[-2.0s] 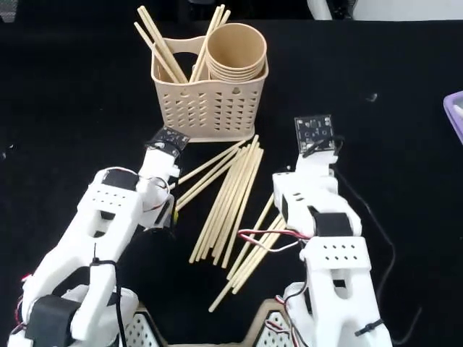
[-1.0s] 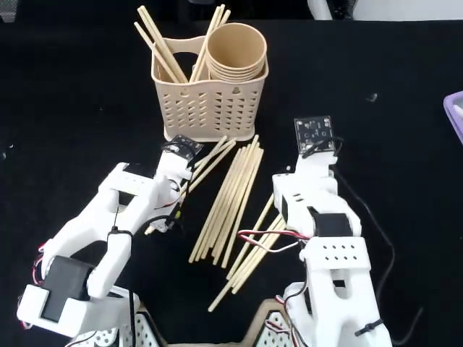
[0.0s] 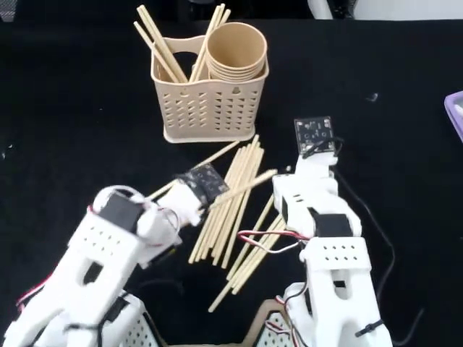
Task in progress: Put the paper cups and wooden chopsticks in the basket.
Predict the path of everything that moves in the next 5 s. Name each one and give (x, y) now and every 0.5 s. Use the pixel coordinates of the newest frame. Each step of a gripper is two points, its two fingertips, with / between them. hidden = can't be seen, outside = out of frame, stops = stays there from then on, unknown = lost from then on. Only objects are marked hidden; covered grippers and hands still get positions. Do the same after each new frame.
wooden chopstick: (210, 206) (167, 124) (132, 59) (170, 40) (168, 53) (166, 65) (166, 69) stops
wooden chopstick: (211, 208) (169, 126) (134, 59) (171, 40) (179, 53) (187, 66) (190, 70) (193, 71) stops
left gripper: (184, 217)/(189, 223) (150, 144)/(156, 147) (128, 53)/(141, 51) (166, 27)/(176, 25) (169, 40)/(186, 39) (172, 53)/(196, 53) (166, 58)/(191, 59) (137, 104)/(165, 105) (119, 173)/(147, 173) (116, 201)/(142, 202) (116, 204)/(142, 205)
right gripper: (288, 188)/(311, 187) (306, 182)/(329, 184) (307, 184)/(330, 186) (307, 184)/(330, 186) (307, 184)/(330, 186) (307, 184)/(330, 186) (306, 185)/(330, 186) (305, 186)/(328, 187) (302, 181)/(326, 180) (289, 193)/(313, 191) (272, 210)/(296, 205)

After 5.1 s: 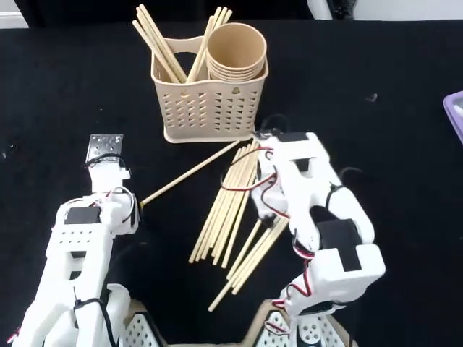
wooden chopstick: (259, 223) (255, 216) (254, 216) (254, 216) (253, 216) stops
wooden chopstick: (251, 257) (245, 252) (245, 251) (244, 251) (250, 254) (260, 258) (266, 261) stops
wooden chopstick: (269, 232) (266, 225) (265, 225) (264, 224) (266, 221) (270, 215) (273, 208) (277, 200) stops
wooden chopstick: (273, 238) (267, 230) (267, 229) (266, 228) (271, 226) (278, 222) (287, 218) (296, 212) (300, 210) hidden hidden
right gripper: (268, 213)/(293, 208) (262, 207)/(285, 204) (264, 205)/(284, 202) (267, 203)/(283, 200) (269, 197)/(283, 195) (272, 189)/(282, 187) (277, 182)/(286, 180) (286, 175)/(296, 174) (276, 176)/(301, 172) (276, 176)/(300, 172) (276, 180)/(298, 175)

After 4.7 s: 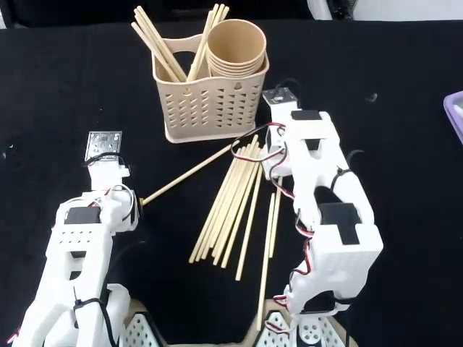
wooden chopstick: (278, 197) (279, 198) (289, 197) (318, 183) (328, 150) (274, 93) (218, 34) (183, 17) (171, 41) (168, 68) (168, 68)
wooden chopstick: hidden hidden (296, 211) (321, 202) (330, 169) (276, 112) (220, 50) (186, 29) (171, 52) (165, 78) (163, 76)
right gripper: (276, 176)/(300, 172) (276, 181)/(296, 178) (285, 182)/(294, 181) (314, 175)/(323, 175) (324, 144)/(333, 144) (270, 95)/(280, 93) (212, 33)/(224, 30) (174, 4)/(187, 1) (167, 15)/(186, 8) (180, 41)/(211, 28) (217, 112)/(248, 99)

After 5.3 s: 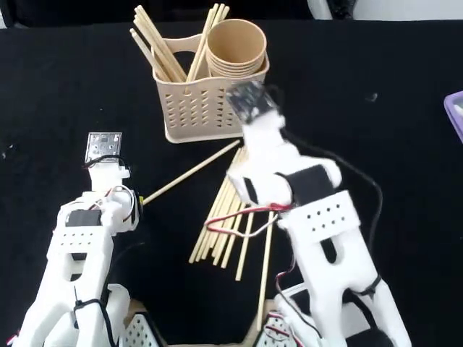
wooden chopstick: (250, 218) (250, 218) (250, 217) (249, 216) (249, 216) (249, 216) (249, 216) (252, 217) (257, 222) (281, 194) (280, 200)
wooden chopstick: (266, 261) (266, 261) (260, 262) (255, 258) (255, 232) (254, 222) (253, 223) (255, 224) (260, 229) (284, 215) (298, 223)
wooden chopstick: (243, 208) (243, 208) (243, 208) (243, 208) (243, 208) (243, 208) (244, 208) (251, 209) (256, 213) (276, 213) (266, 208)
right gripper: (239, 173)/(265, 163) (249, 207)/(272, 200) (249, 210)/(265, 206) (251, 210)/(260, 208) (258, 191)/(267, 191) (261, 187)/(273, 187) (243, 203)/(263, 202) (249, 204)/(262, 203) (252, 203)/(262, 202) (277, 187)/(287, 186) (276, 189)/(302, 187)

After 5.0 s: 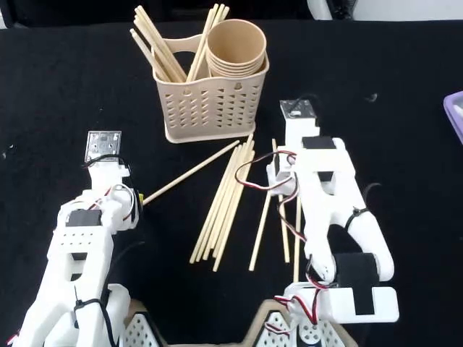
wooden chopstick: (298, 223) (298, 223) (294, 223) (294, 223) (305, 223) hidden hidden hidden (299, 222) (289, 221) (289, 221)
wooden chopstick: (266, 208) (266, 208) (266, 208) (264, 208) (255, 208) stops
right gripper: (276, 189)/(302, 187) (283, 198)/(307, 195) (281, 197)/(299, 194) (280, 196)/(294, 193) (283, 195)/(300, 191) (275, 200)/(301, 194) (275, 201)/(301, 193) (276, 203)/(301, 193) (281, 200)/(295, 194) (276, 202)/(287, 197) (276, 203)/(289, 198)

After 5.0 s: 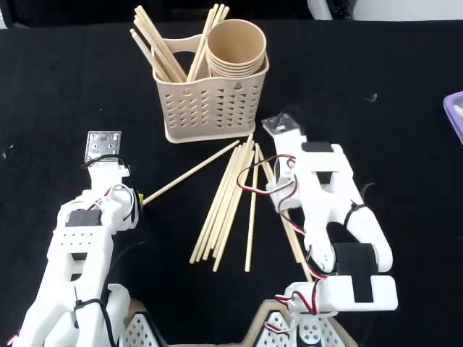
wooden chopstick: (279, 202) (279, 202) (274, 203) (275, 183) (258, 121) (240, 58) (218, 11) (180, 24) (177, 49) (166, 68) (166, 68)
wooden chopstick: (289, 221) (289, 221) (285, 222) (285, 203) (265, 135) (245, 68) (220, 17) (183, 31) (186, 50) (164, 72) (164, 72)
right gripper: (276, 203)/(289, 198) (276, 214)/(290, 208) (273, 212)/(284, 207) (275, 192)/(285, 188) (255, 124)/(268, 121) (235, 57)/(250, 54) (210, 3)/(226, 0) (171, 7)/(186, 4) (174, 35)/(199, 26) (187, 48)/(219, 37) (225, 70)/(264, 57)

